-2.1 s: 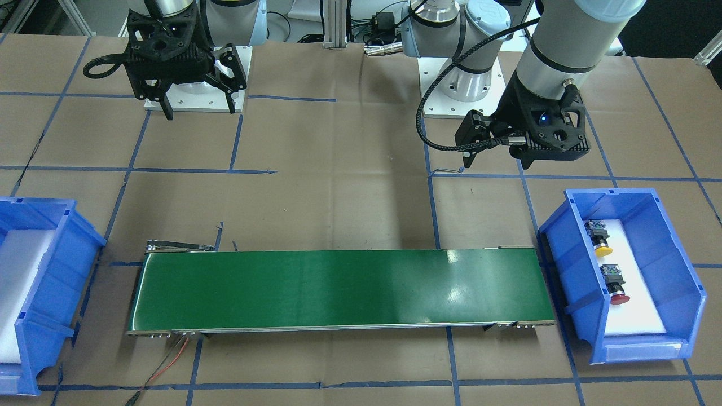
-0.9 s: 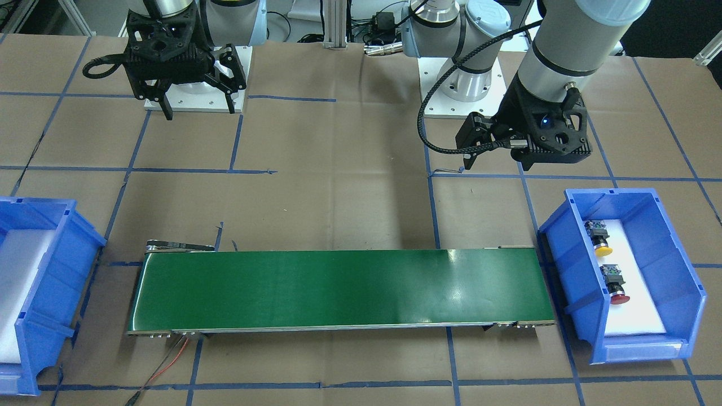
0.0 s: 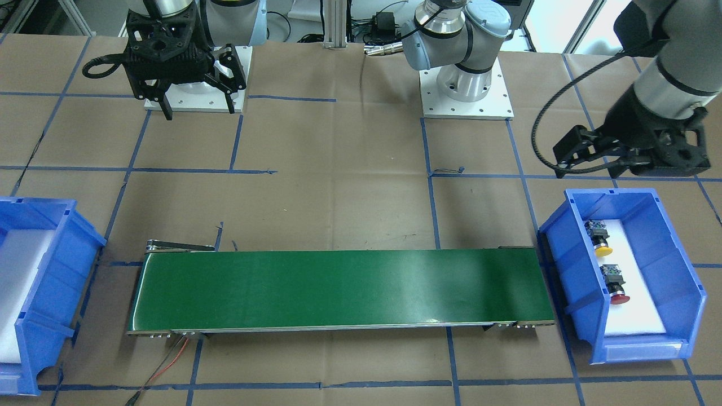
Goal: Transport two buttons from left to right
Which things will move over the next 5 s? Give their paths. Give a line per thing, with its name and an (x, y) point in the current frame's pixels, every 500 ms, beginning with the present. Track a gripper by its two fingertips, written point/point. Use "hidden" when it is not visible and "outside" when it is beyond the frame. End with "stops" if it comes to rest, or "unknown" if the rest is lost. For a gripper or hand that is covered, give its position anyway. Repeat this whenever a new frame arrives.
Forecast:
yellow push button: (599, 238) (599, 238) (599, 238) (599, 238) (599, 238) (599, 238) (599, 238) (607, 235) (646, 218) (635, 225) (605, 242)
robot's left gripper: (606, 174)/(556, 174) (667, 176)/(620, 174) (681, 202)/(637, 200) (656, 228)/(614, 227) (635, 246)/(596, 244) (621, 247)/(584, 246) (616, 242)/(583, 241) (604, 240)/(589, 240) (645, 224)/(627, 224) (677, 221)/(658, 220) (613, 245)/(592, 245)

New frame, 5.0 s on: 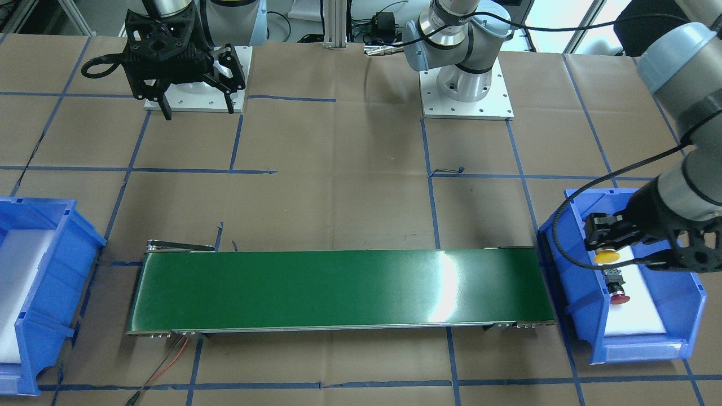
yellow push button: (604, 242) (560, 257) (536, 267) (516, 277) (499, 282) (485, 281) (471, 281) (461, 281) (451, 282) (442, 282) (432, 282)
robot's left gripper: (609, 246)/(588, 246) (544, 273)/(523, 273) (523, 279)/(504, 279) (527, 285)/(499, 285) (555, 271)/(508, 271) (576, 223)/(524, 222) (591, 221)/(539, 221) (641, 227)/(592, 225) (683, 233)/(636, 230) (679, 261)/(634, 258) (660, 275)/(618, 271)
robot's right gripper: (229, 110)/(172, 116) (229, 110)/(172, 116) (229, 110)/(172, 116) (229, 110)/(172, 116) (226, 110)/(169, 116) (215, 113)/(157, 118) stops

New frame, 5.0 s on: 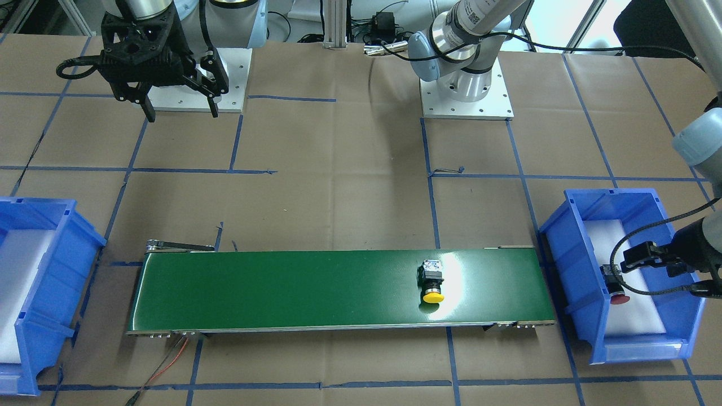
yellow push button: (432, 282) (418, 282) (405, 282) (394, 282) (383, 283) (373, 283) (364, 283) (354, 283) (343, 283) (332, 283) (322, 284)
red push button: (615, 283) (615, 283) (620, 280) (642, 268) (664, 255) (664, 248) (606, 257) (557, 263) (543, 260) (534, 265) (526, 273)
robot's left gripper: (659, 275)/(617, 272) (641, 280)/(601, 277) (631, 282)/(595, 279) (629, 283)/(610, 282) (661, 265)/(640, 264) (685, 243)/(662, 242) (610, 257)/(586, 257) (564, 260)/(540, 259) (553, 257)/(530, 255) (535, 261)/(514, 259) (528, 276)/(508, 273)
robot's right gripper: (213, 114)/(156, 118) (213, 114)/(156, 119) (213, 114)/(156, 119) (214, 114)/(156, 119) (214, 114)/(157, 119) (215, 114)/(158, 118) (214, 114)/(157, 118) (218, 115)/(160, 119) (225, 136)/(169, 142) (242, 184)/(187, 194) (247, 204)/(194, 214)

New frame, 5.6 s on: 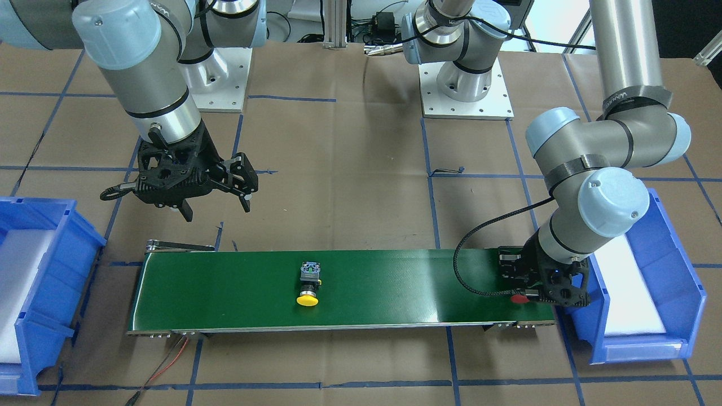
yellow push button: (309, 284) (298, 284) (286, 284) (275, 284) (266, 284) (256, 284) (239, 286) (222, 289) (205, 293) (117, 280) hidden
red push button: (517, 282) (514, 283) (510, 284) (499, 285) (491, 285) (481, 285) (466, 285) (455, 286) (444, 286) (435, 286) (423, 286)
robot's left gripper: (528, 281)/(508, 278) (527, 280)/(507, 279) (542, 281)/(505, 279) (563, 264)/(515, 262) (552, 216)/(501, 217) (540, 186)/(487, 186) (532, 180)/(478, 179) stops
robot's right gripper: (246, 207)/(194, 216) (245, 207)/(193, 216) (244, 207)/(192, 216) (245, 212)/(193, 219) (249, 252)/(200, 257) (254, 283)/(206, 286) (256, 289)/(210, 291) (252, 283)/(219, 283) (234, 288)/(213, 289) (135, 276)/(110, 276) outside

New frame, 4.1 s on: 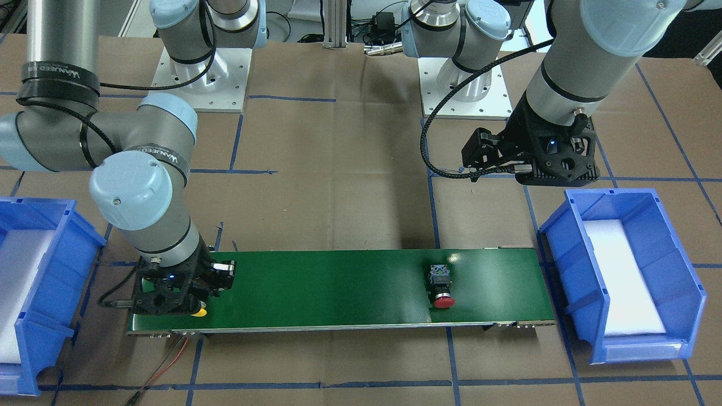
yellow push button: (201, 294) (98, 277) hidden hidden (6, 247) (19, 256) (26, 259) (29, 261) stops
red push button: (441, 286) (432, 286) (420, 286) (408, 287) (396, 288) (385, 288) (373, 288) (362, 288) (350, 289) (337, 289) (324, 289)
robot's right gripper: (220, 290)/(199, 290) (90, 271)/(63, 270) outside outside (28, 255)/(6, 256) (44, 258)/(23, 260) (51, 260)/(30, 262) (57, 259)/(25, 262) (52, 255)/(3, 259) (24, 229)/outside (39, 240)/outside

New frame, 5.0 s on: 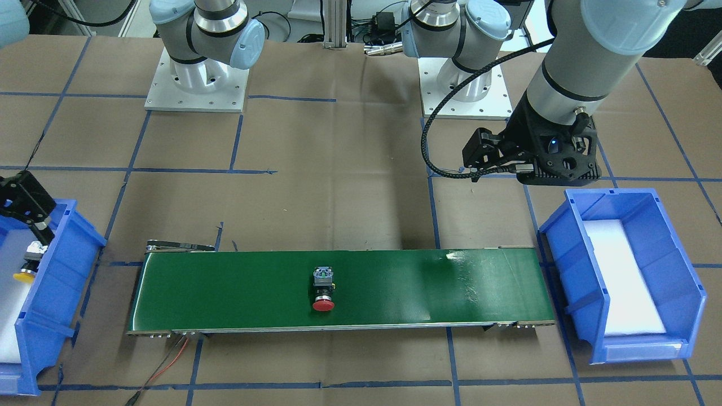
red push button: (324, 289) (311, 289) (299, 290) (286, 290) (273, 290) (260, 290) (248, 291) (236, 291) (223, 291) (212, 291) (202, 292)
robot's right gripper: (43, 241)/outside (146, 233)/(90, 238) (184, 219)/(129, 220) (191, 223)/(137, 224) (196, 233)/(144, 234) (207, 249)/(156, 252) (220, 262)/(170, 266) (228, 267)/(180, 271) (234, 279)/(188, 282) (235, 287)/(190, 289) (225, 287)/(185, 289)

